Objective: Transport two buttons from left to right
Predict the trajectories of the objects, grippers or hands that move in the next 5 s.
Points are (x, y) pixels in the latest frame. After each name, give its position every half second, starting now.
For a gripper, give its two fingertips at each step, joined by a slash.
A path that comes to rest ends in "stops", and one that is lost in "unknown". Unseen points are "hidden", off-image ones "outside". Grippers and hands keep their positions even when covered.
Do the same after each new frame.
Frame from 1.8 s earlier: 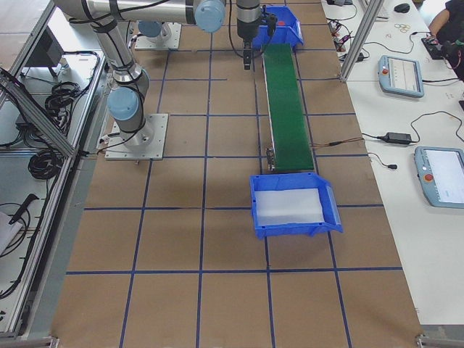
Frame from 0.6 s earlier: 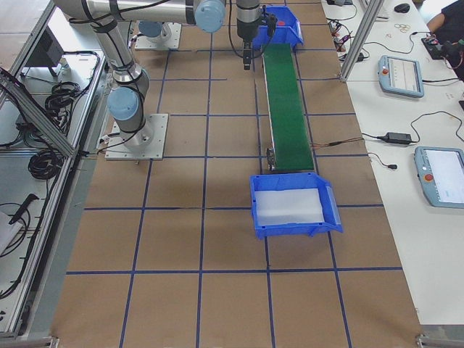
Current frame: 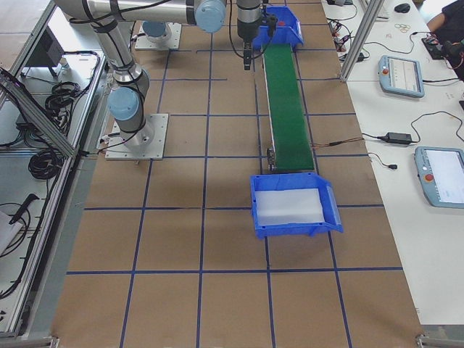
robot's left gripper: (263, 2)/(264, 11) (265, 14)/(267, 22) (262, 22)/(264, 28) (261, 26)/(262, 31) (262, 23)/(263, 26) (268, 10)/(269, 13) (276, 17)/(278, 21) (280, 33)/(282, 36) (279, 38)/(280, 41) (281, 39)/(282, 42) (282, 33)/(285, 40)

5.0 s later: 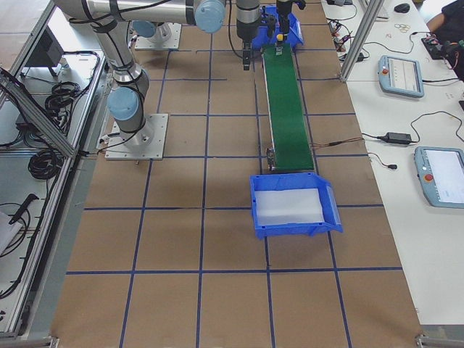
yellow push button: (279, 45) (279, 46) (280, 47) (280, 49) (280, 50) (281, 52) (281, 54) (281, 55) (281, 57) stops
robot's left gripper: (282, 33)/(285, 40) (289, 17)/(291, 25) (288, 6)/(290, 15) (280, 13)/(283, 22) (276, 21)/(280, 29) (281, 22)/(283, 29) (280, 25)/(282, 30) (280, 25)/(281, 28) (278, 11)/(280, 14) (276, 8)/(277, 11) (282, 31)/(283, 34)

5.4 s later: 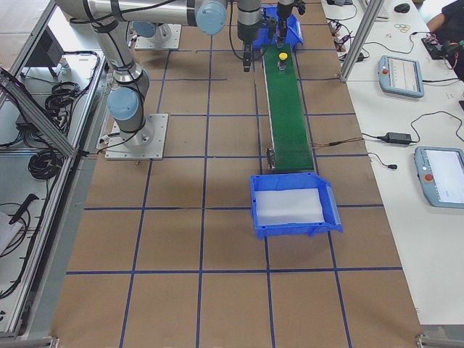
yellow push button: (283, 62) (283, 63) (283, 65) (283, 67) (284, 69) (284, 71) (284, 73) (285, 75) (285, 76) stops
red push button: (281, 41) (280, 45) (279, 49) (279, 51) (279, 53) (280, 54) (280, 56) (280, 58) hidden hidden hidden
robot's left gripper: (281, 38)/(281, 41) (278, 41)/(279, 46) (279, 28)/(281, 35) (273, 8)/(275, 17) outside outside stops
robot's right gripper: (248, 57)/(247, 72) (248, 58)/(247, 72) (248, 57)/(247, 72) (248, 57)/(247, 71) (247, 57)/(246, 72) (247, 57)/(246, 72) (247, 58)/(247, 72) (247, 58)/(246, 73) (247, 59)/(246, 74) (253, 66)/(252, 81) (279, 87)/(279, 102)

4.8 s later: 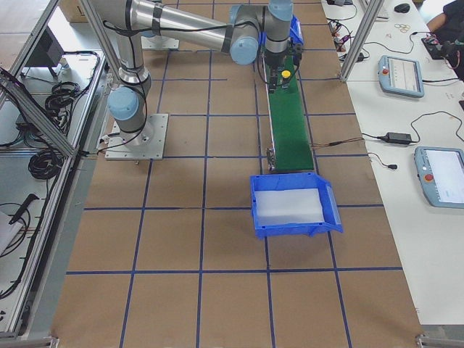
yellow push button: (286, 79) (286, 81) (287, 83) (287, 85) (287, 87) (287, 89) (287, 91) (288, 93) (288, 95) (288, 97) (289, 100)
robot's right gripper: (271, 78)/(271, 93) (287, 105)/(291, 121) (282, 113)/(295, 127) (282, 117)/(301, 125) (281, 120)/(302, 122) stops

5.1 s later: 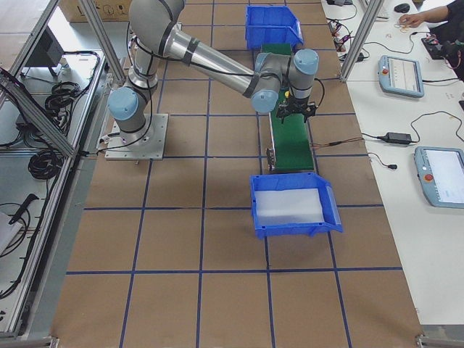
yellow push button: (289, 100) (289, 102) (289, 104) (289, 106) (290, 109) (290, 112) (290, 114) (291, 116) (291, 118) (291, 120) (292, 122)

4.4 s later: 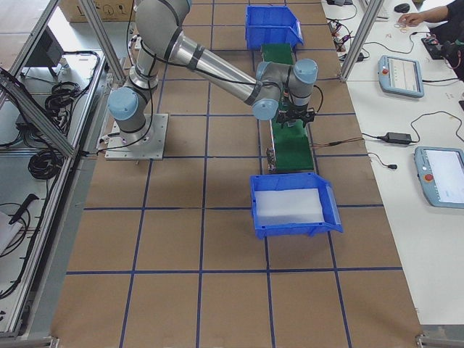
yellow push button: (291, 120) (292, 122) (292, 124) (293, 126) (294, 128) (295, 137) (295, 164) (296, 191) (294, 207) (292, 211) (289, 215)
red push button: (286, 97) (287, 99) (287, 100) (287, 102) (288, 104) (288, 106) (288, 109) (289, 111) (289, 113) (290, 115) (290, 117)
robot's right gripper: (283, 127)/(303, 126) (283, 126)/(303, 126) (283, 126)/(303, 126) (283, 127)/(303, 127) (284, 128)/(303, 128) (291, 132)/(300, 132) (305, 145)/(316, 144) (298, 192)/(310, 191) (283, 213)/(294, 213) (281, 217)/(293, 217) (281, 210)/(305, 208)

